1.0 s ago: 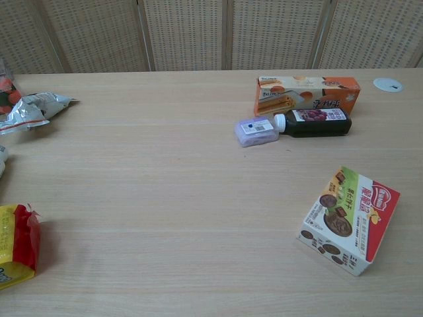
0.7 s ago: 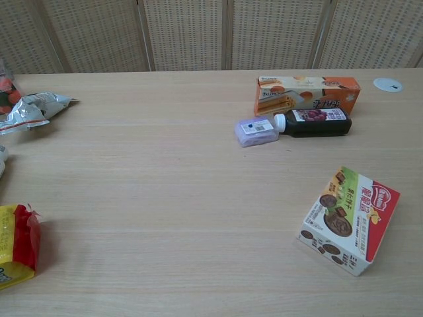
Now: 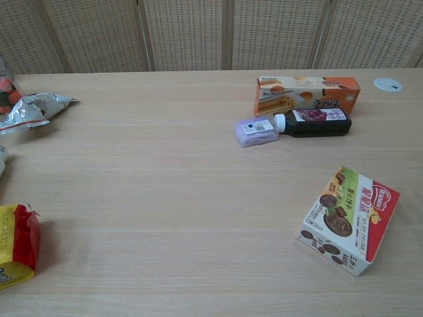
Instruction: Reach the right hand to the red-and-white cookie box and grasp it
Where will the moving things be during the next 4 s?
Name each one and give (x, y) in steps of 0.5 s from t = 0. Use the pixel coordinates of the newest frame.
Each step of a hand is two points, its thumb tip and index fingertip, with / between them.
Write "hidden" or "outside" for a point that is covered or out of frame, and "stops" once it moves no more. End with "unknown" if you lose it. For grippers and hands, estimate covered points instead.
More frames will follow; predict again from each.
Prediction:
red-and-white cookie box: (348, 221) (348, 221) (348, 221) (348, 221) (344, 218) (344, 218) (351, 201) (359, 111) (366, 34)
five-fingered robot hand: outside (422, 200)/(383, 133) (420, 233)/(343, 164) (390, 242)/(315, 178) (376, 245)/(299, 188) (374, 247)/(303, 190) (379, 232)/(319, 180) (380, 150)/(327, 88) (381, 79)/(332, 5)

